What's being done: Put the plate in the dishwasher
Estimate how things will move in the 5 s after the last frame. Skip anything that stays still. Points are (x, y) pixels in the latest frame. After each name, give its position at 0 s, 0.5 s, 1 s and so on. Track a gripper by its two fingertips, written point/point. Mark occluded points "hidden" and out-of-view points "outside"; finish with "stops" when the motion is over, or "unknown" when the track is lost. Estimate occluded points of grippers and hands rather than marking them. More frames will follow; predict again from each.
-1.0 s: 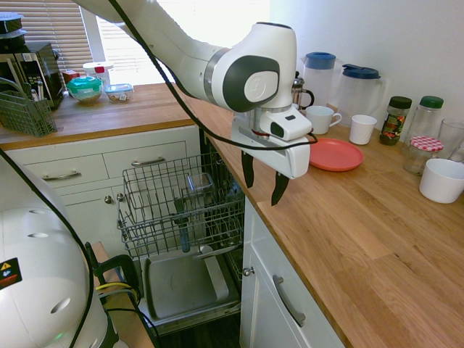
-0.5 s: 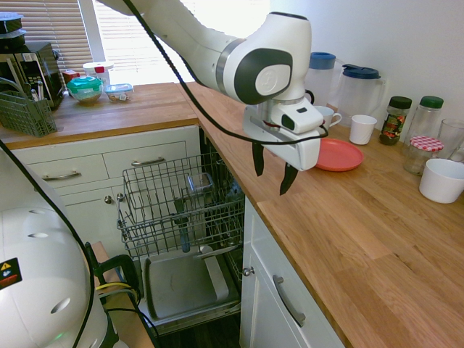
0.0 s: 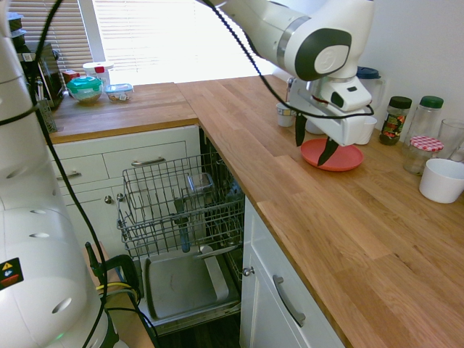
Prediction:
red plastic plate: (332, 154) (332, 154) (332, 154) (332, 154) (332, 154) (333, 154) (333, 152) (311, 139) (265, 115) (231, 120) (202, 127)
gripper: (320, 164)/(300, 146) (344, 160)/(330, 141) (354, 170)/(343, 151) (356, 173)/(345, 153) (353, 174)/(344, 157) (349, 174)/(344, 165) (350, 170)/(350, 169) (348, 141)/(348, 141) (289, 100)/(289, 100) (239, 98)/(239, 98) (206, 102)/(206, 102)

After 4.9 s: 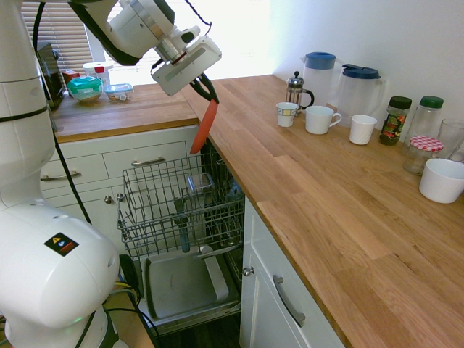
red plastic plate: (204, 127) (195, 128) (188, 132) (170, 149) (169, 164) (170, 176) (161, 184) (160, 185) (159, 186) (158, 189) (157, 191)
gripper: (213, 102)/(213, 102) (206, 101)/(206, 101) (185, 107)/(185, 107) (170, 124)/(170, 124) (168, 141)/(168, 141) (172, 153)/(172, 153) (172, 161)/(172, 161) (173, 166)/(173, 166) (174, 167)/(174, 167) (175, 165)/(172, 168) (170, 158)/(161, 168)

